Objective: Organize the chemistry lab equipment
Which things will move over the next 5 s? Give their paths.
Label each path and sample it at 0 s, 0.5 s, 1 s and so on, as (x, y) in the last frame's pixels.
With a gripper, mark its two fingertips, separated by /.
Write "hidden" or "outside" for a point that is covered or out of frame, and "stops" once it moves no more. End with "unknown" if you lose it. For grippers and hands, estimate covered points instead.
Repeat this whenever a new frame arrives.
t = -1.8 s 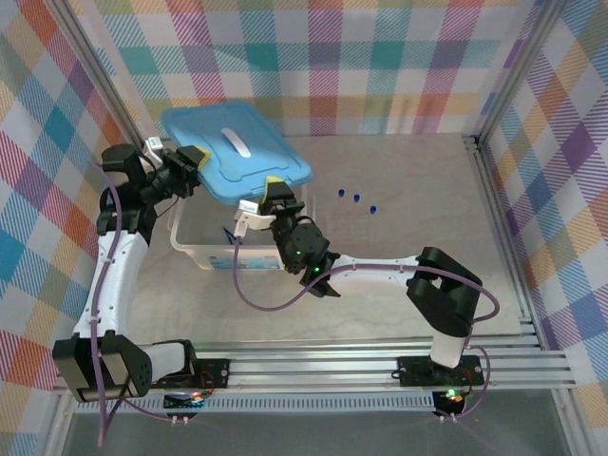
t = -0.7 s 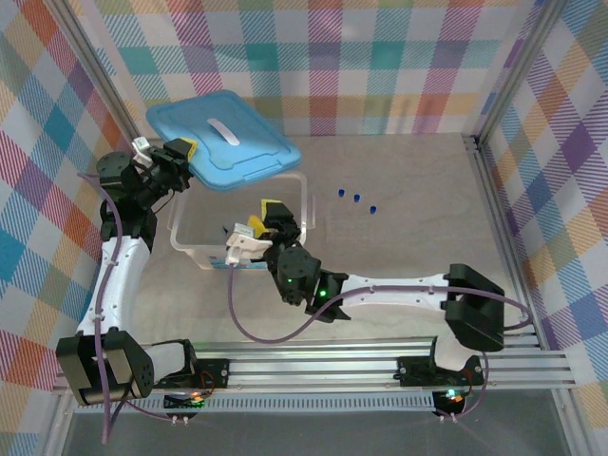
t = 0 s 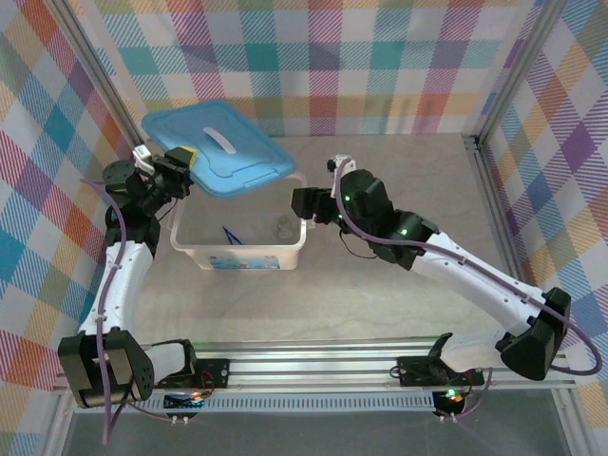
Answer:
blue plastic lid with white handle: (219, 147) (215, 144) (210, 145) (207, 146) (208, 146) (208, 151) (236, 150) (269, 140) (251, 148) (238, 170) (236, 189)
robot's left gripper: (196, 155)/(195, 150) (193, 155)/(192, 151) (190, 157)/(189, 153) (191, 159)/(190, 154) (193, 159)/(192, 156) (194, 165)/(193, 160) (201, 183)/(201, 168) (183, 183)/(189, 166) (166, 201)/(177, 185) (149, 213)/(160, 197) (157, 231)/(168, 216)
robot's right gripper: (295, 194)/(319, 192) (264, 192)/(277, 206) (255, 179)/(260, 195) (251, 172)/(252, 185) (244, 167)/(245, 176) (246, 167)/(247, 171) (261, 154)/(262, 157) (291, 145)/(292, 147) (291, 141)/(292, 143) (283, 162)/(284, 164) (277, 178)/(278, 180)

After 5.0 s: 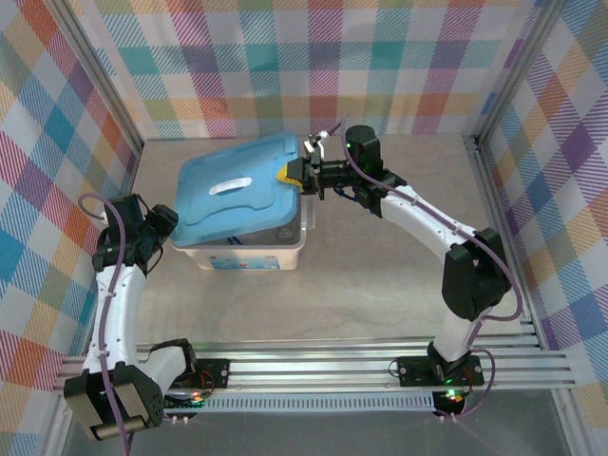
blue plastic lid with white handle: (236, 189) (235, 195) (235, 197) (238, 200) (241, 203) (244, 206) stops
robot's left gripper: (157, 231)/(168, 216) (158, 233)/(169, 217) (159, 233)/(170, 218) (164, 229)/(176, 214) (166, 229)/(178, 214) (166, 228)/(179, 214) (167, 229)/(180, 215) (167, 231)/(181, 217) (165, 227)/(177, 211) (170, 213)/(183, 194) (173, 216)/(185, 195)
robot's right gripper: (277, 178)/(278, 180) (275, 183)/(276, 185) (277, 185)/(278, 187) (281, 189)/(283, 194) (285, 192)/(290, 203) (295, 205)/(303, 215) (304, 208)/(315, 217) (312, 209)/(325, 216) (312, 211)/(330, 218) stops

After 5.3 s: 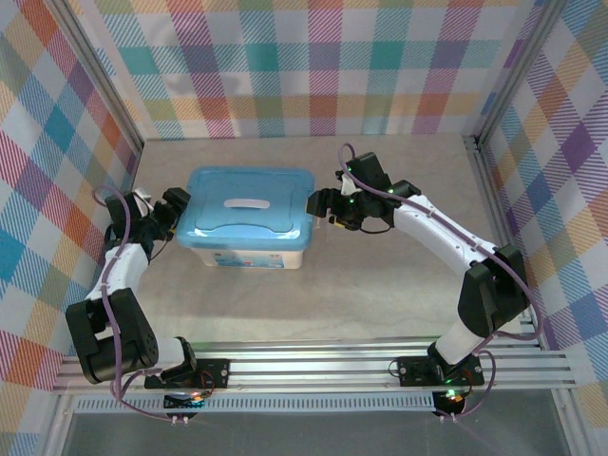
blue plastic lid with white handle: (246, 208) (246, 208) (244, 209) (244, 209) (247, 208) (247, 209) (245, 209) (246, 206) (252, 196) (258, 186) (262, 178)
white plastic storage bin: (247, 219) (247, 219) (245, 219) (245, 219) (249, 219) (249, 219) (247, 219) (247, 217) (254, 207) (260, 198) (264, 190)
robot's left gripper: (178, 218)/(188, 196) (182, 214)/(188, 193) (179, 219)/(187, 199) (175, 211)/(185, 191) (180, 208)/(191, 190) (179, 210)/(194, 192) (179, 209)/(197, 193) (180, 210)/(199, 194) (187, 203)/(206, 189) (199, 193)/(218, 179) (204, 179)/(224, 165)
robot's right gripper: (308, 211)/(329, 220) (309, 215)/(329, 224) (306, 213)/(326, 222) (303, 209)/(322, 219) (300, 206)/(319, 216) (296, 206)/(315, 212) (293, 211)/(312, 213) (297, 210)/(310, 210) (300, 206)/(315, 206) (306, 190)/(322, 191) (308, 180)/(325, 182)

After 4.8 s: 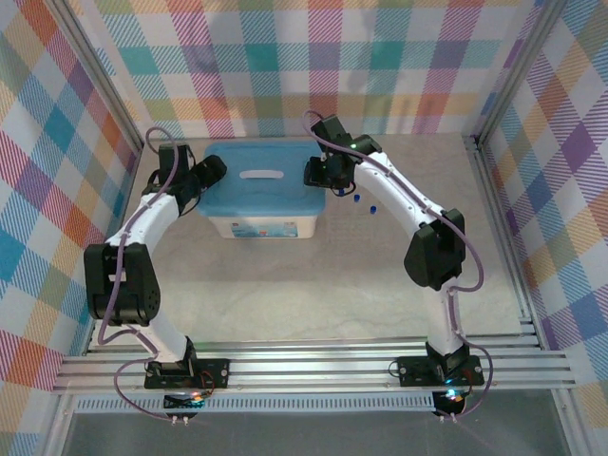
robot's left gripper: (204, 181)/(223, 167) (204, 180)/(226, 165) (191, 180)/(211, 161) (179, 177)/(204, 158) (180, 205)/(214, 196) (195, 231)/(230, 228) (199, 231)/(233, 229) (199, 217)/(232, 215) (191, 215)/(226, 213) (192, 228)/(224, 226) (197, 226)/(228, 225)
robot's right gripper: (309, 181)/(324, 183) (306, 179)/(326, 182) (304, 181)/(327, 184) (314, 163)/(340, 165) (371, 164)/(402, 167) (398, 196)/(430, 199) (400, 203)/(432, 207) (401, 200)/(431, 204) (398, 201)/(428, 203) (394, 209)/(423, 208) (395, 209)/(422, 206)

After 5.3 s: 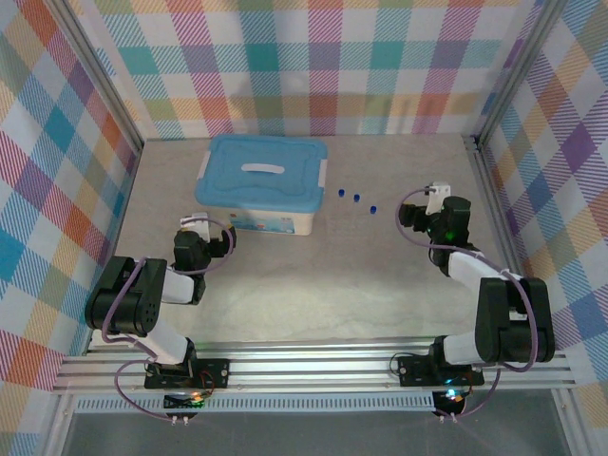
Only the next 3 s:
robot's right gripper: (404, 204)/(431, 202) (404, 213)/(429, 211) (397, 221)/(420, 218) (395, 219)/(424, 216) stops

